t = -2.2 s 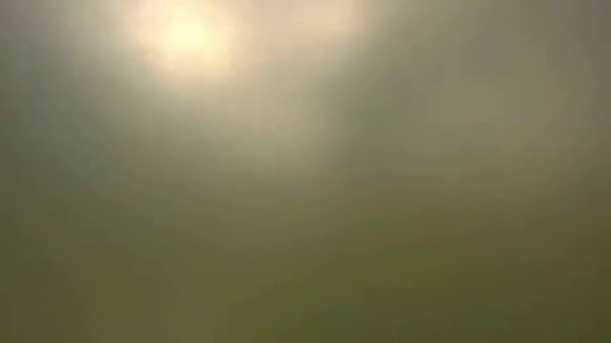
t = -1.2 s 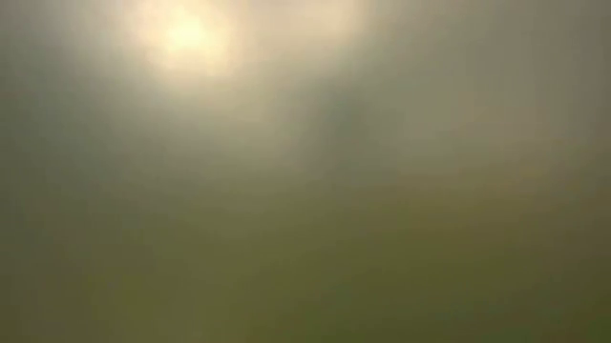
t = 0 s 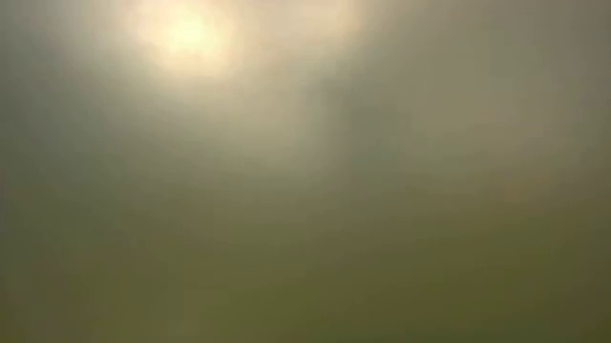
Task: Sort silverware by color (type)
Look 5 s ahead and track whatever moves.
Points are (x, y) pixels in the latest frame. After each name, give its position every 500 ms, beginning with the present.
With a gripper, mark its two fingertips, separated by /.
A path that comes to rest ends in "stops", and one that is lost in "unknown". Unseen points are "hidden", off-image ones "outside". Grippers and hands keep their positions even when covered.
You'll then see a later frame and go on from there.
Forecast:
robot's right gripper: (343, 172)/(343, 172) (410, 131)/(410, 131) (473, 140)/(473, 141) (491, 161)/(490, 162) (439, 153)/(443, 153) (421, 196)/(430, 196) (420, 221)/(430, 221) (425, 223)/(425, 223) (391, 174)/(392, 175) (355, 139)/(355, 140) (332, 116)/(332, 117)

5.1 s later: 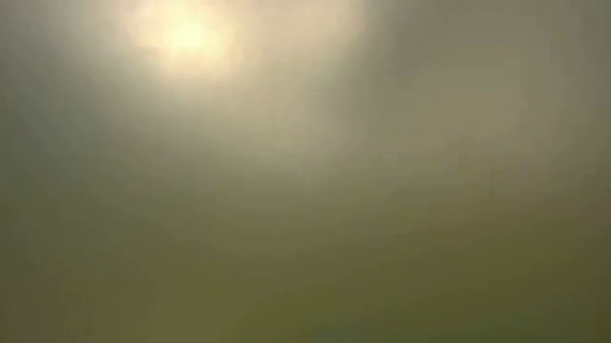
robot's right gripper: (329, 117)/(330, 117) (325, 165)/(326, 166) (308, 142)/(309, 148) (307, 154)/(311, 158) (314, 201)/(321, 202) (317, 220)/(323, 218) (320, 216)/(321, 215) (301, 167)/(302, 168) (303, 143)/(303, 144) (332, 174)/(332, 175) (338, 173)/(339, 177)

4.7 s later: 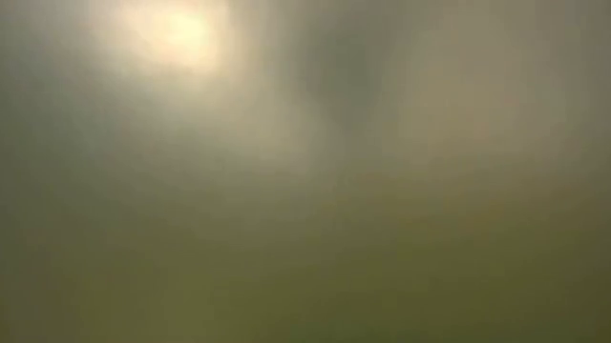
robot's right gripper: (328, 171)/(328, 175) (366, 173)/(366, 177) (415, 136)/(420, 139) (553, 168)/(564, 170) outside outside outside outside outside outside outside

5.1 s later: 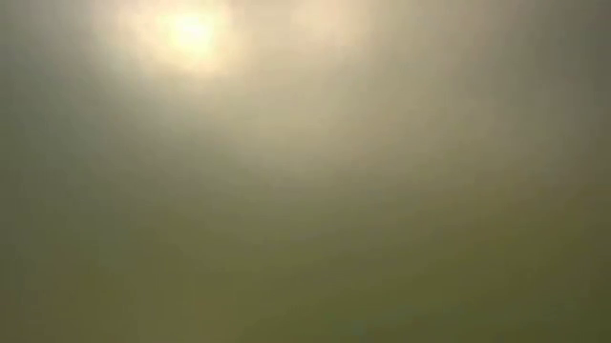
robot's right gripper: (577, 227)/(577, 227) (496, 120)/(496, 120) (491, 134)/(493, 134) (561, 140)/(573, 142) outside outside outside outside outside (463, 54)/(465, 62) outside

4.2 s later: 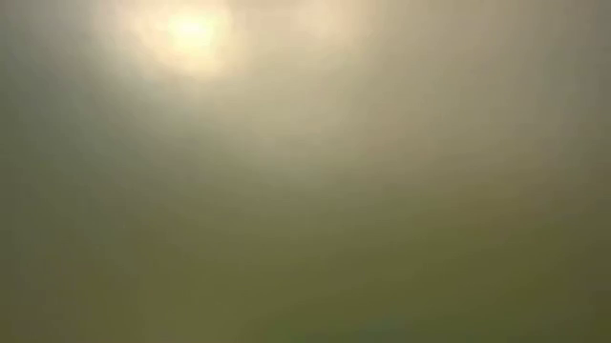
robot's left gripper: (156, 88)/(155, 83) (156, 88)/(155, 83) (156, 89)/(156, 84) (156, 89)/(156, 84) (156, 89)/(156, 84) (156, 91)/(156, 86) (156, 89)/(156, 84) (144, 105)/(143, 99) (100, 156)/(100, 153) (87, 191)/(87, 191) (94, 218)/(95, 219)
robot's right gripper: outside outside outside/(350, 17) (363, 30)/(365, 65) outside/(357, 38) outside/(356, 36) (355, 16)/(361, 55) (421, 93)/(428, 111) (422, 104)/(427, 115) (443, 129)/(447, 133) (441, 128)/(445, 132)

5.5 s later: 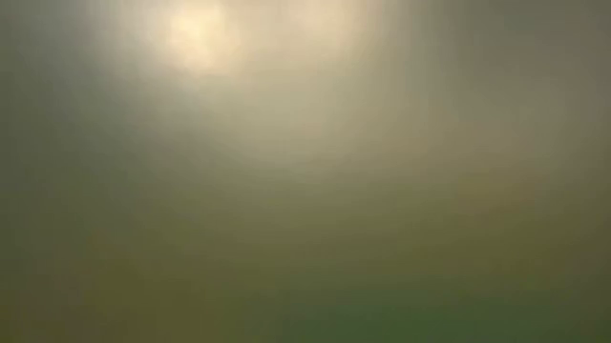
robot's left gripper: (98, 223)/(98, 223) (142, 175)/(142, 175) (237, 85)/(237, 85) (281, 84)/(281, 84) (291, 91)/(291, 91) (302, 83)/(302, 83) (308, 77)/(308, 77) (309, 77)/(309, 77) (308, 78)/(311, 75) (297, 90)/(301, 88) (221, 129)/(223, 129)
robot's right gripper: (441, 129)/(445, 133) (440, 129)/(444, 134) (392, 120)/(402, 123) (343, 81)/(354, 91) (332, 86)/(341, 99) (327, 81)/(335, 95) (322, 69)/(329, 83) (324, 75)/(325, 76) (355, 81)/(355, 81) (461, 101)/(461, 101) (490, 145)/(490, 145)

